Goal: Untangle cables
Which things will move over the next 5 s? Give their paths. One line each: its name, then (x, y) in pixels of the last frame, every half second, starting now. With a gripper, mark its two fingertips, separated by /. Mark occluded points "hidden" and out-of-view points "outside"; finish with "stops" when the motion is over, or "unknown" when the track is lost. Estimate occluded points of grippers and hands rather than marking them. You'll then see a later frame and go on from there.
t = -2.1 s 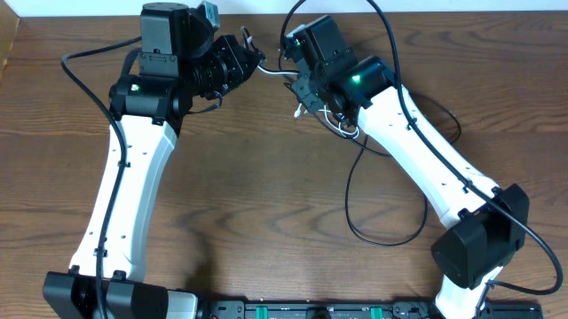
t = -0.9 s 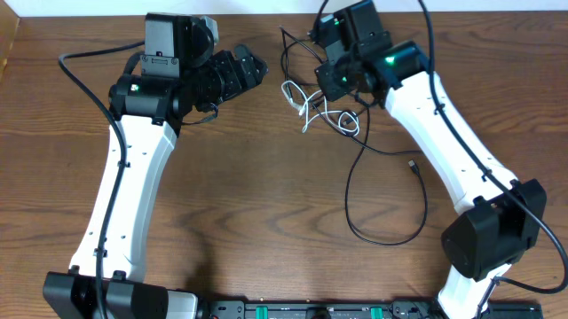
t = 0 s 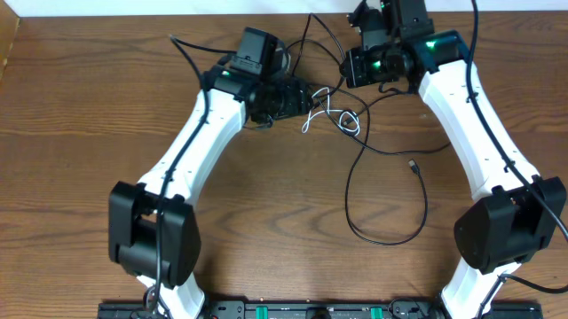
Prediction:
white cable: (330, 113) (331, 113) (331, 112) (329, 106) (334, 99) (353, 110) (352, 110) (350, 111) (350, 111) (336, 107) (293, 87)
long black cable: (357, 146) (357, 146) (357, 146) (359, 146) (366, 145) (377, 144) (377, 144) (377, 144) (377, 144) (369, 143) (344, 140)
short black cable: (380, 99) (380, 99) (381, 99) (385, 99) (397, 97) (415, 96) (413, 97) (412, 97) (411, 97) (403, 96) (377, 90)
robot's left gripper: (285, 111)/(313, 105) (298, 121)/(322, 117) (310, 115)/(311, 115) (277, 80)/(279, 79) (186, 57)/(188, 56) (209, 68)/(213, 67) (303, 91)/(321, 91) (339, 95)/(360, 97) (362, 100)/(379, 104) (338, 98)/(339, 98) (290, 52)/(291, 52)
robot's right gripper: (342, 70)/(342, 70) (341, 70)/(341, 70) (341, 70)/(341, 70) (364, 69)/(364, 69) (434, 71)/(434, 71) (455, 79)/(455, 79) (444, 81)/(444, 81) (443, 82)/(443, 82) (443, 85)/(443, 85) (444, 87)/(444, 87) (453, 91)/(453, 91)

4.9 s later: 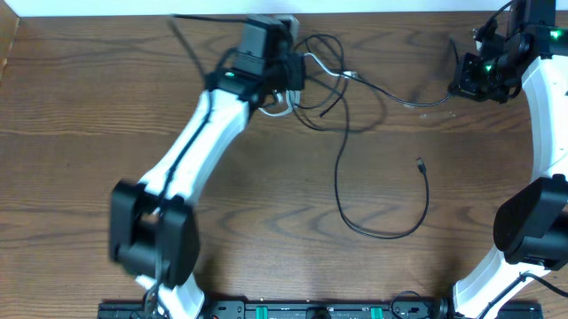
white cable: (296, 89) (282, 83) (294, 90) (294, 80) (295, 80) (286, 78) (291, 78) (288, 78) (296, 78) (305, 84) (242, 102)
long black cable: (348, 140) (334, 140) (335, 141) (338, 140) (339, 140) (337, 144) (337, 142) (337, 142) (340, 142) (347, 145) (323, 152)
short black cable: (380, 93) (369, 82) (375, 98) (387, 103) (389, 106) (387, 108) (387, 108) (385, 108) (386, 108) (387, 109) (378, 112)
robot's left gripper: (299, 63)/(300, 63) (299, 42)/(301, 42) (311, 16)/(313, 16) (314, 26)/(315, 26) (314, 28)/(315, 28) (312, 30)/(314, 30) (308, 31)/(310, 32) (308, 31)/(310, 31) (293, 41)/(295, 41) (259, 40)/(261, 40) (218, 52)/(219, 51)
robot's right gripper: (451, 90)/(451, 90) (436, 89)/(447, 92) (407, 85)/(437, 92) (368, 79)/(385, 77) (321, 97)/(335, 89) (308, 112)/(326, 99) (311, 116)/(330, 100) (303, 114)/(316, 99) (322, 100)/(322, 100) (372, 80)/(372, 80) (451, 70)/(451, 70)

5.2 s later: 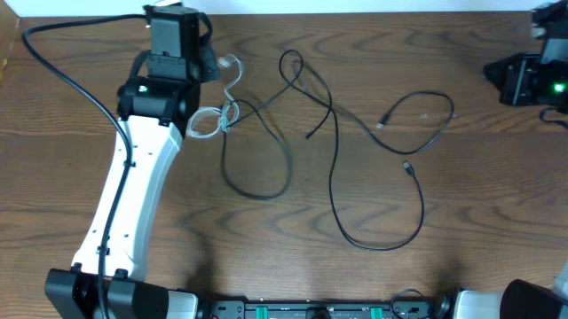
white cable: (217, 110) (223, 112) (223, 112) (223, 112) (229, 106) (240, 95) (251, 85) (256, 80) (269, 76) (290, 64) (309, 57)
long black cable: (314, 154) (314, 154) (314, 154) (314, 154) (315, 153) (316, 152) (318, 151) (320, 149) (322, 149) (327, 147) (340, 145)
short black cable: (375, 113) (371, 113) (371, 113) (371, 113) (370, 113) (368, 111) (366, 110) (366, 108) (368, 107) (373, 101) (388, 96)
robot's left gripper: (185, 53)/(187, 52) (198, 71)/(207, 69) (207, 102)/(223, 98) (211, 112)/(226, 110) (221, 110)/(223, 110) (228, 57)/(229, 57) (257, 54)/(258, 54) (272, 45)/(274, 45) (283, 49)/(284, 48) (265, 56)/(267, 56) (230, 62)/(232, 61)
robot's right gripper: (488, 69)/(488, 69) (457, 70)/(467, 71) (443, 72)/(461, 72) (442, 72)/(461, 72) (436, 73)/(455, 72) (393, 73)/(411, 68) (334, 70)/(348, 64) (310, 64)/(325, 60) (297, 62)/(308, 58) (339, 54)/(339, 54) (417, 60)/(417, 60)

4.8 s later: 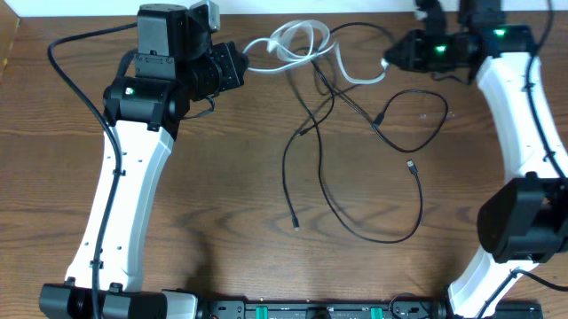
white cable: (304, 50) (315, 66) (256, 65) (156, 67) (44, 95) (60, 131) (57, 148) (54, 165) stops
long black cable: (335, 145) (348, 145) (351, 147) (351, 148) (355, 146) (355, 146) (355, 146) (355, 146) (355, 147) (345, 149) (335, 149)
short black cable: (380, 97) (401, 94) (401, 97) (406, 100) (410, 105) (410, 105) (410, 105) (410, 105) (409, 105) (398, 107) (389, 110)
robot's left gripper: (243, 60)/(244, 60) (201, 63)/(203, 62) (130, 49)/(132, 48) (82, 34)/(84, 33) (44, 36)/(46, 35) outside outside outside/(0, 122) (77, 76)/(115, 54) (222, 45)/(263, 49) (274, 52)/(312, 63)
robot's right gripper: (389, 56)/(389, 56) (442, 71)/(442, 71) (452, 80)/(452, 80) (488, 88)/(488, 88) (496, 90)/(496, 90) (495, 93)/(495, 93) (494, 94)/(494, 94) (494, 95)/(494, 95) (478, 94)/(478, 94) (413, 94)/(413, 94) (365, 107)/(365, 107)

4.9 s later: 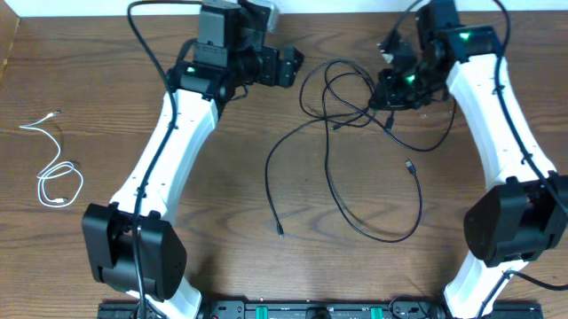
long black cable: (335, 149) (332, 149) (327, 149) (309, 120) (300, 119) (299, 119) (298, 119) (298, 118) (296, 115) (288, 110) (257, 119)
short black cable: (389, 110) (389, 110) (389, 110) (344, 106) (327, 113) (324, 115) (323, 115) (323, 115) (327, 115) (354, 113) (405, 113)
robot's left gripper: (265, 49)/(304, 59) (286, 76)/(320, 86) (293, 79)/(294, 80) outside outside outside outside outside outside outside outside
robot's right gripper: (371, 105)/(371, 105) (363, 111)/(363, 111) (362, 109)/(372, 108) (356, 101)/(386, 98) (339, 105)/(365, 97) (303, 115)/(319, 95) (287, 120)/(301, 100) (296, 112)/(308, 96) (271, 113)/(276, 105) (350, 87)/(350, 87) (466, 74)/(466, 74)

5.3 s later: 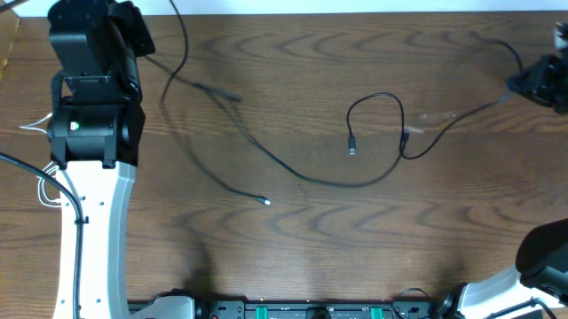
long black cable: (238, 124) (244, 122) (248, 120) (251, 125) (252, 142) (255, 168) (257, 179) stops
short black cable: (435, 113) (426, 118) (419, 122) (407, 117) (397, 113) (394, 114) (388, 113) (379, 110) stops
robot's left gripper: (105, 4)/(108, 3) outside outside (152, 21)/(155, 21) (200, 76)/(202, 76) (245, 141)/(247, 141) (250, 160)/(285, 164) (243, 148)/(282, 154) (238, 136)/(281, 142) (177, 153)/(228, 138) (209, 204)/(252, 196)
robot's right gripper: (515, 83)/(515, 83) (490, 90)/(490, 90) (482, 94)/(482, 94) (456, 81)/(456, 81) (428, 82)/(428, 82) (427, 84)/(427, 84) (418, 82)/(436, 88) (413, 83)/(440, 92) (413, 86)/(441, 95) stops

